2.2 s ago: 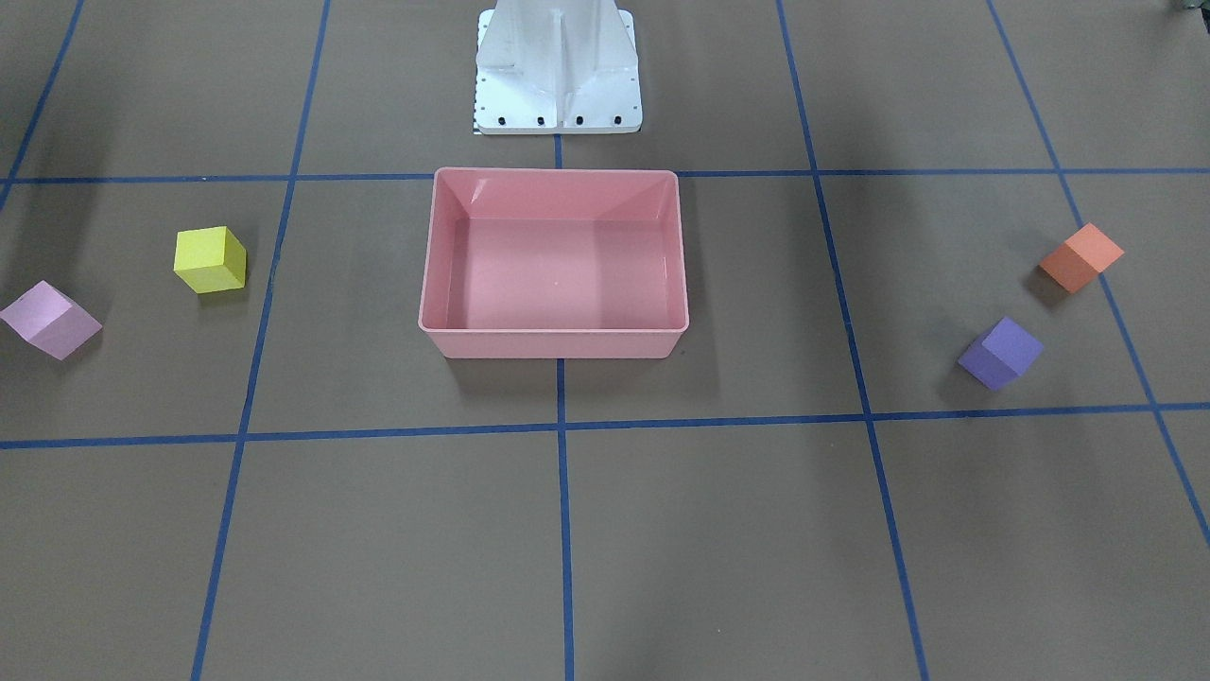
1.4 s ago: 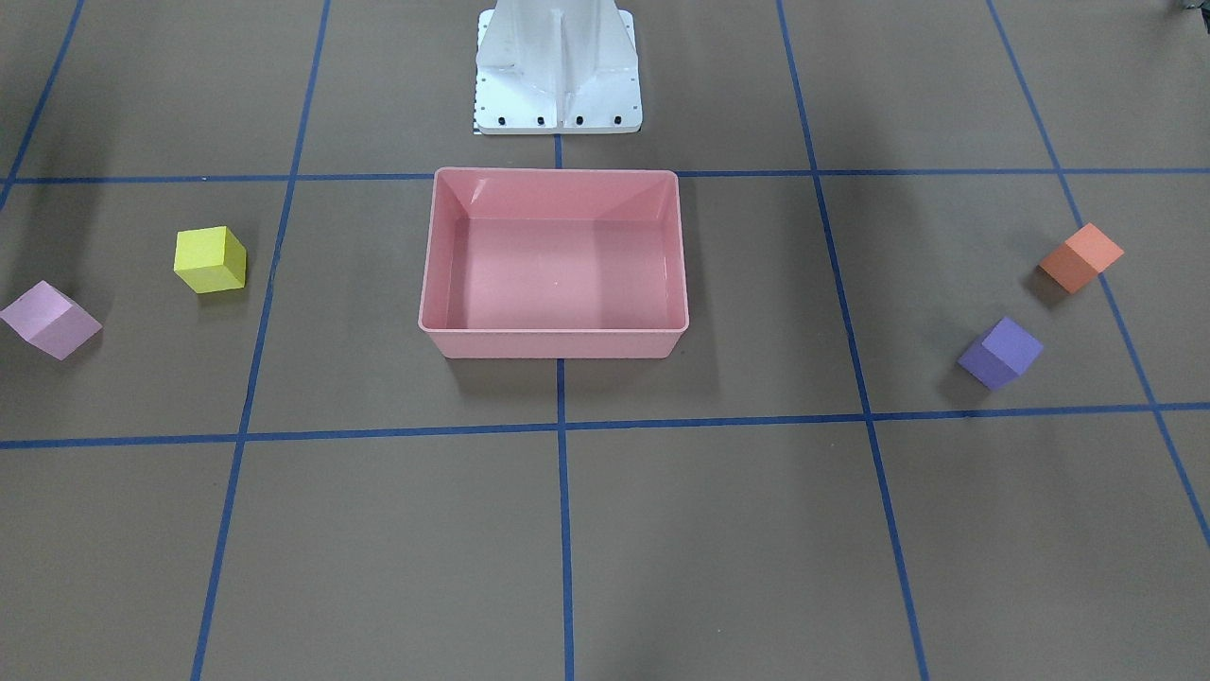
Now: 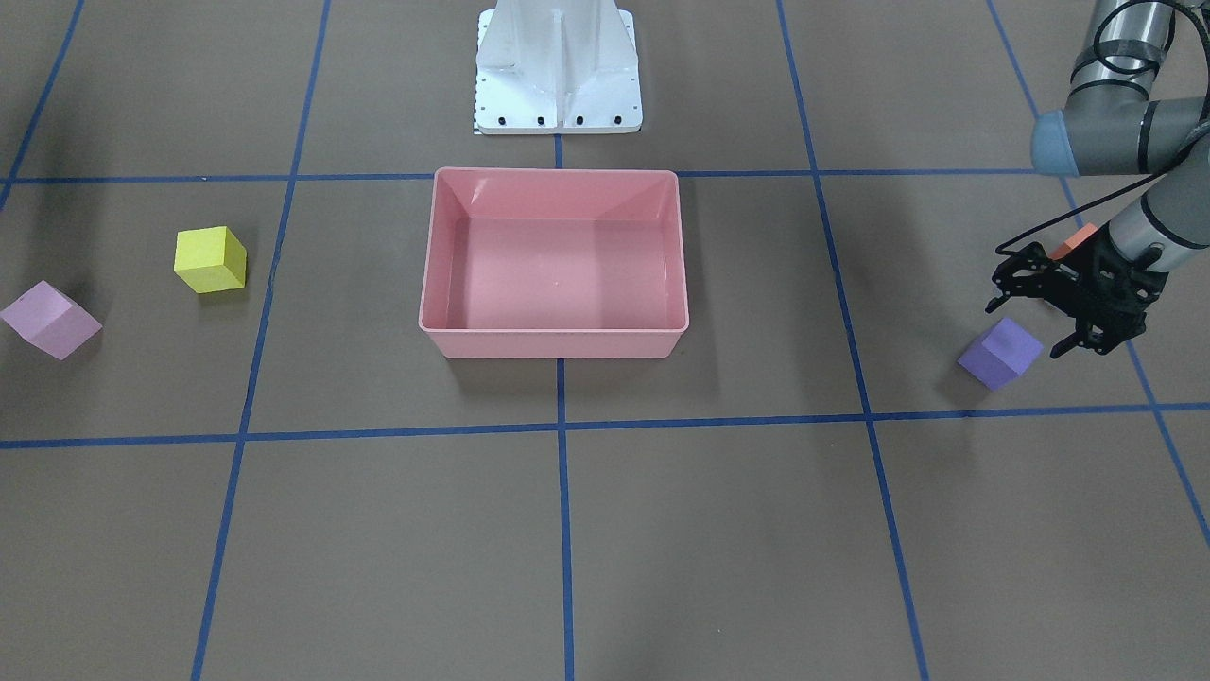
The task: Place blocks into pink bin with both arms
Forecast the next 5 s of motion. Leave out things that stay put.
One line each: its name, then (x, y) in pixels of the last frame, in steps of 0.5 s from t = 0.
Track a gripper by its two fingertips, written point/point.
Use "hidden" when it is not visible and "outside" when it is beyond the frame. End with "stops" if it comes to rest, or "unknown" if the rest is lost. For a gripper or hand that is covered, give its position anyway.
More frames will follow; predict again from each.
purple block: (1000, 354) (1000, 354) (1000, 354) (1000, 354) (1000, 354) (1000, 354) (1002, 357) (980, 349) (919, 323) (858, 297) (776, 277)
robot's left gripper: (1049, 352)/(990, 311) (1036, 356)/(979, 315) (1029, 355)/(974, 314) (1046, 360)/(988, 319) (1060, 368)/(999, 330) (1054, 370)/(993, 333) (1038, 373)/(979, 336) (1023, 371)/(966, 334) (994, 371)/(957, 347) (937, 341)/(897, 320) (764, 267)/(726, 246)

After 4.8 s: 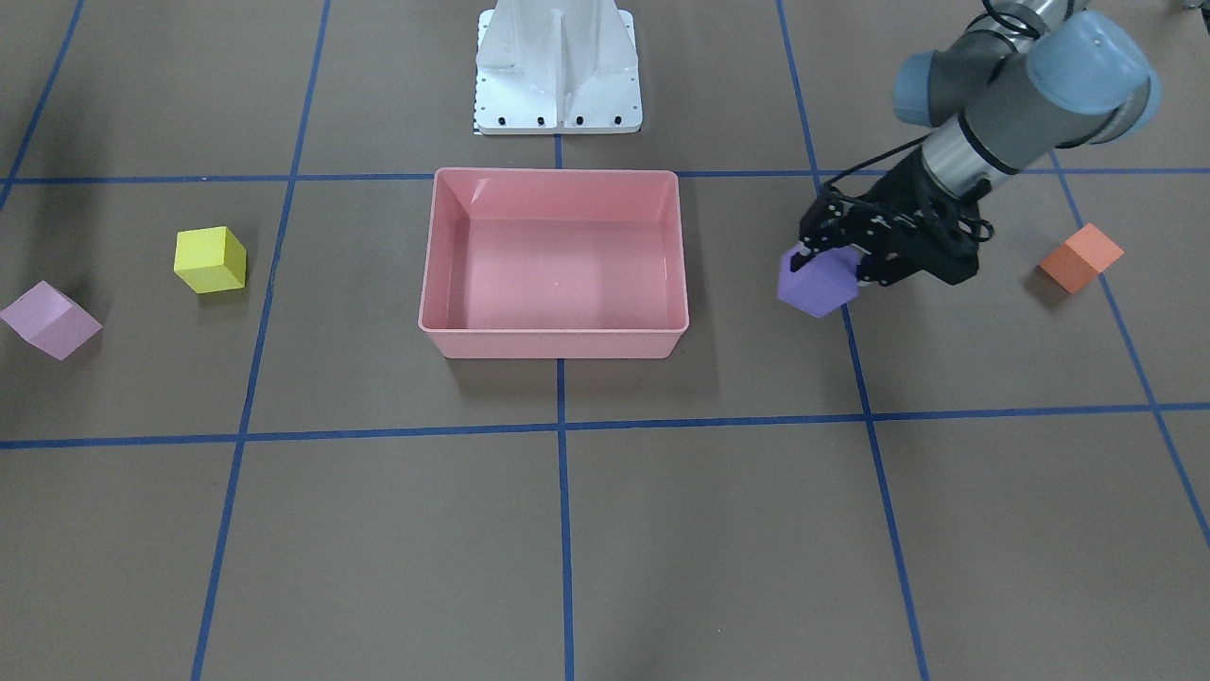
purple block: (819, 280) (699, 272) (580, 265) (559, 266) stops
pink block: (51, 320) (51, 320) (51, 320) (51, 320) (52, 320) (52, 320) (61, 318) (79, 315) (107, 290) (243, 262) (391, 247)
robot's left gripper: (835, 292)/(797, 271) (645, 229)/(606, 209) (589, 208)/(529, 182) (591, 207)/(528, 182) (591, 207)/(528, 182) (593, 209)/(531, 184) (599, 211)/(537, 186) (708, 214)/(644, 186) (885, 231)/(819, 196) (1051, 245)/(982, 207) (1164, 265)/(1100, 222)
robot's right gripper: outside outside outside (27, 268)/outside (53, 281)/outside (68, 295)/outside (81, 300)/(15, 331) (97, 303)/(52, 319) (128, 289)/(84, 296) (263, 256)/(220, 253) (432, 233)/(389, 222)

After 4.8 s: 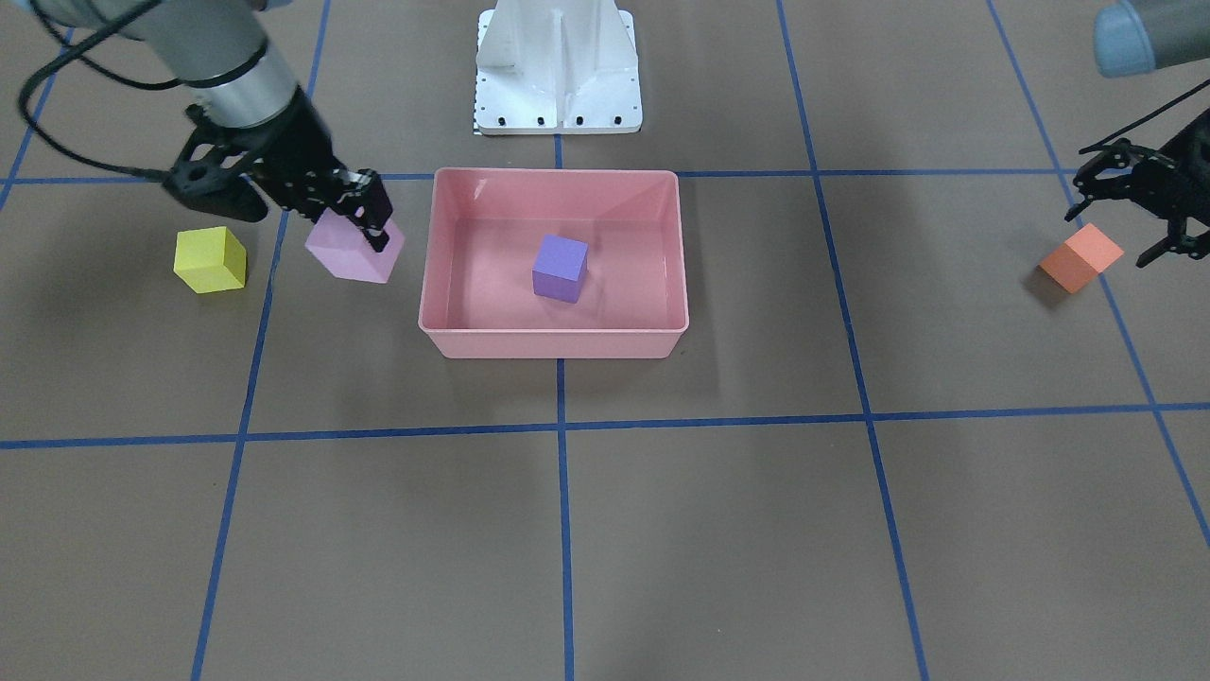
pink block: (354, 244) (459, 252) (509, 251) stops
orange block: (1080, 257) (1080, 257) (1080, 257) (1080, 257) (1080, 257) (1080, 257) (1083, 261) (1088, 266) (1093, 271) (1082, 276) (1064, 282)
robot's left gripper: (1137, 261)/(1072, 219) (1189, 263)/(1127, 219) (1198, 260)/(1137, 222) (1193, 249)/(1132, 211) (1165, 251)/(1105, 216) (1132, 257)/(1075, 224) (1123, 267)/(1068, 231) (1128, 285)/(1072, 250) (1129, 285)/(1073, 251) (1112, 287)/(1071, 262) (1088, 293)/(1052, 268)
robot's right gripper: (382, 245)/(338, 236) (489, 218)/(440, 205) (490, 218)/(424, 202) (420, 220)/(345, 212) (350, 224)/(270, 221) (266, 231)/(181, 232) (222, 232)/(134, 235) (219, 233)/(132, 235) (219, 233)/(132, 235) (203, 232)/(114, 238) (100, 226)/(7, 239)

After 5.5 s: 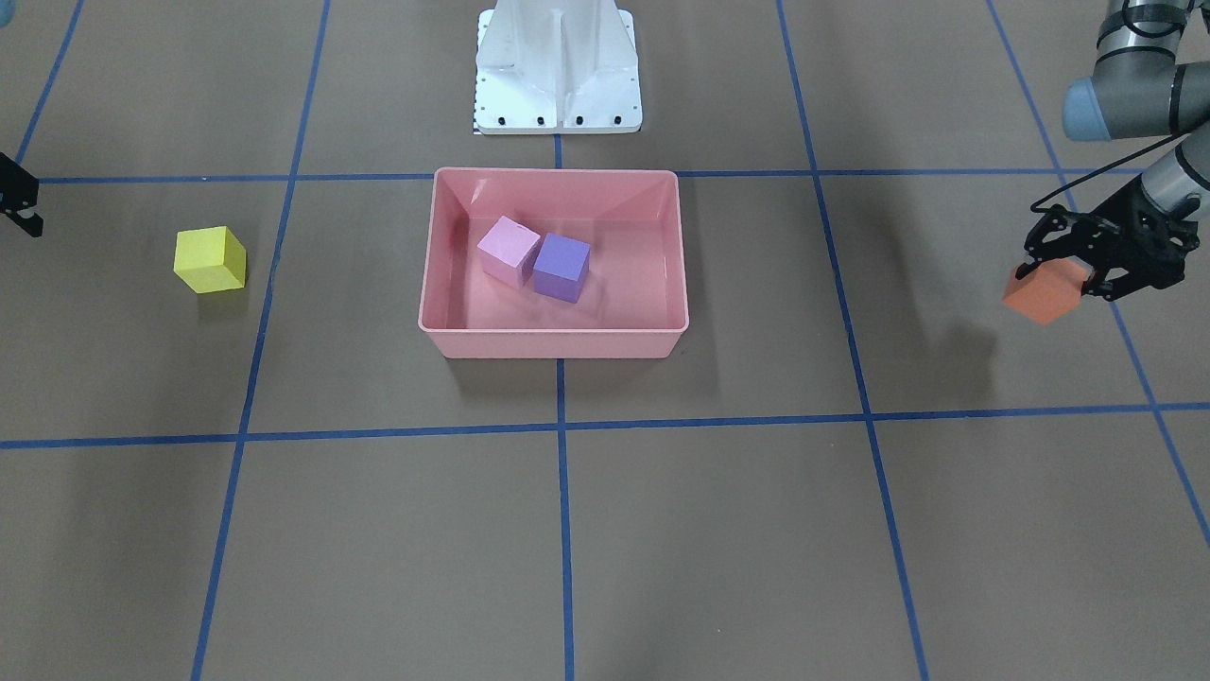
orange block: (1046, 288) (870, 248) (694, 209) (652, 211) (644, 224) (637, 237) stops
yellow block: (210, 259) (210, 259) (210, 259) (210, 259) (210, 259) (210, 259) (210, 259) (209, 258) (206, 255) (203, 253) (263, 244)
robot's left gripper: (1040, 298)/(1000, 273) (881, 256)/(839, 233) (698, 212)/(655, 191) (636, 202)/(576, 178) (638, 201)/(572, 176) (639, 201)/(573, 176) (638, 201)/(573, 176) (639, 201)/(573, 175) (643, 203)/(577, 178) (665, 199)/(600, 172) (816, 224)/(750, 191)
robot's right gripper: (30, 230)/outside (23, 240)/outside (31, 245)/outside (104, 252)/(23, 262) (172, 253)/(98, 260) (209, 244)/(139, 249) (227, 241)/(159, 245) (231, 245)/(163, 249) (232, 257)/(177, 261) (236, 246)/(192, 251) (259, 249)/(214, 253)

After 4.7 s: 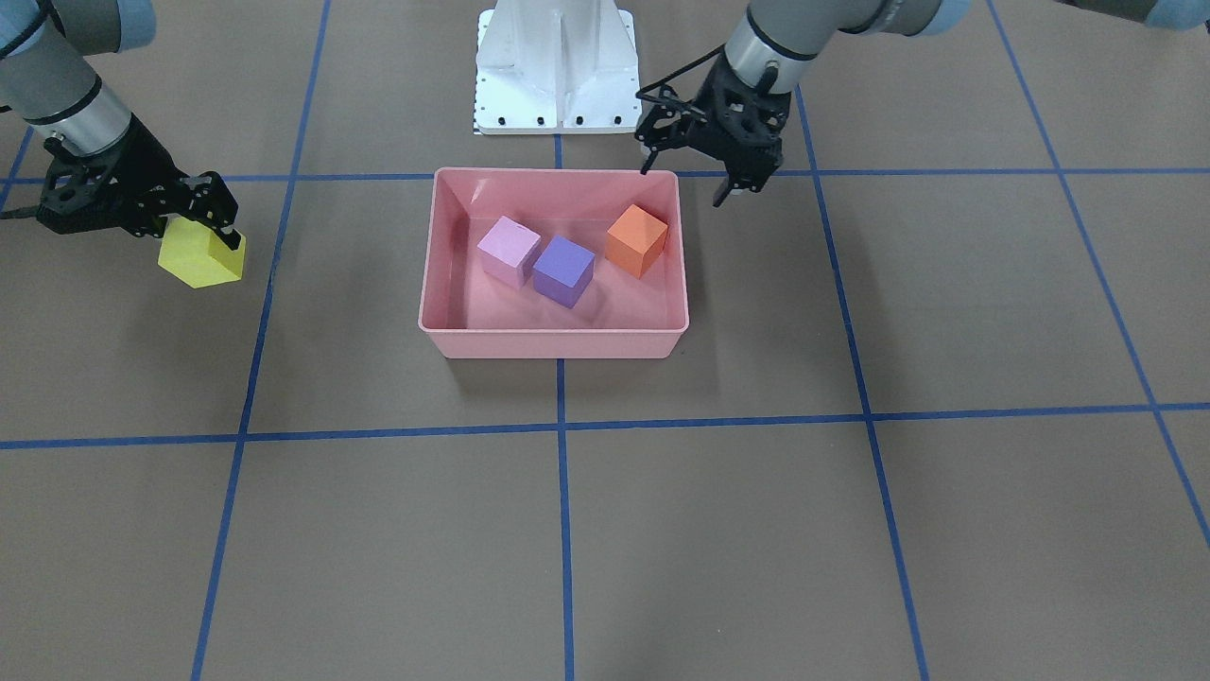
yellow block: (202, 252) (299, 239) (396, 227) (458, 255) (475, 293) stops
robot's left gripper: (710, 202)/(645, 173) (886, 237)/(820, 202) (1072, 259)/(1003, 218) (1130, 265)/(1064, 221) (1160, 272)/(1092, 231) outside/(1208, 253) outside outside stops
robot's right gripper: (235, 245)/(191, 251) (299, 248)/(252, 250) (428, 232)/(382, 227) (496, 225)/(449, 218) (478, 242)/(408, 231) (352, 286)/(271, 281) (126, 313)/(31, 318) outside outside outside outside

